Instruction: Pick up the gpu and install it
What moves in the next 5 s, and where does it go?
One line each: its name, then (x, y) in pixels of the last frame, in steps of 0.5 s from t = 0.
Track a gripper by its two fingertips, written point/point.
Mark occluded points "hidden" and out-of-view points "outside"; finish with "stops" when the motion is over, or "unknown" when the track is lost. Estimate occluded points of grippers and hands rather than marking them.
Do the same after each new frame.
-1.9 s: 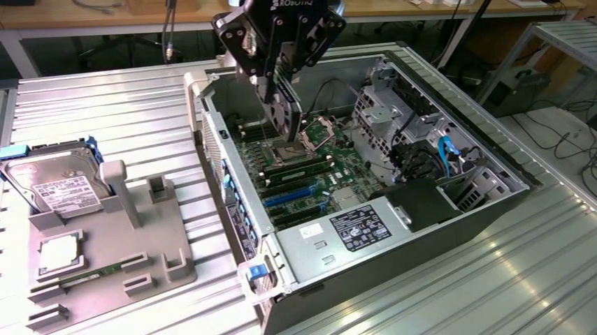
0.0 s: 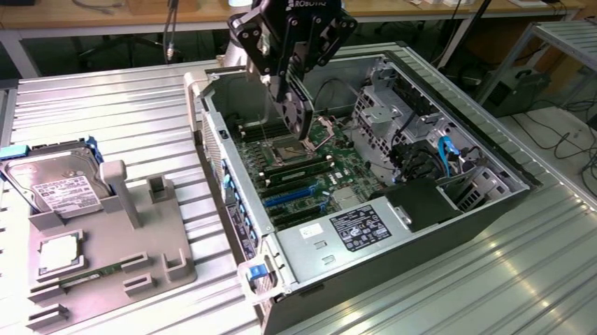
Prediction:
graphics card with fan: (289, 98) (293, 97) (297, 97) (300, 96) (304, 96) (307, 95) (312, 94) (317, 93) (321, 92) (324, 92) (327, 92)
gripper: (292, 95)/(279, 98) (295, 95)/(282, 97) (298, 95)/(285, 97) (302, 94)/(289, 97) (306, 94)/(293, 96) (309, 94)/(297, 96) (312, 93)/(300, 96) (319, 93)/(307, 95) (322, 93)/(310, 95) (325, 92)/(314, 95) (327, 92)/(316, 94)

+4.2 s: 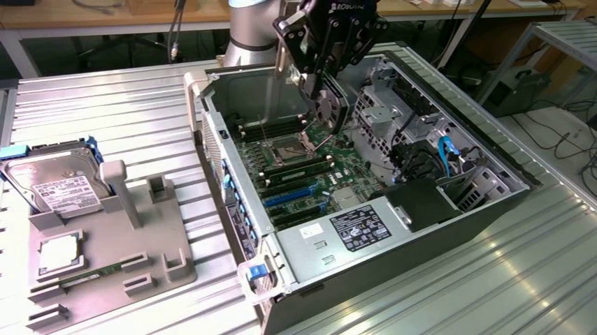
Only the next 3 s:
graphics card with fan: (323, 92) (325, 92) (329, 92) (332, 91) (341, 90) (349, 89) (358, 88)
gripper: (324, 92)/(312, 95) (326, 92)/(314, 94) (328, 92)/(317, 94) (332, 91)/(321, 94) (339, 91)/(328, 93) (347, 90)/(336, 92) (357, 89)/(347, 91)

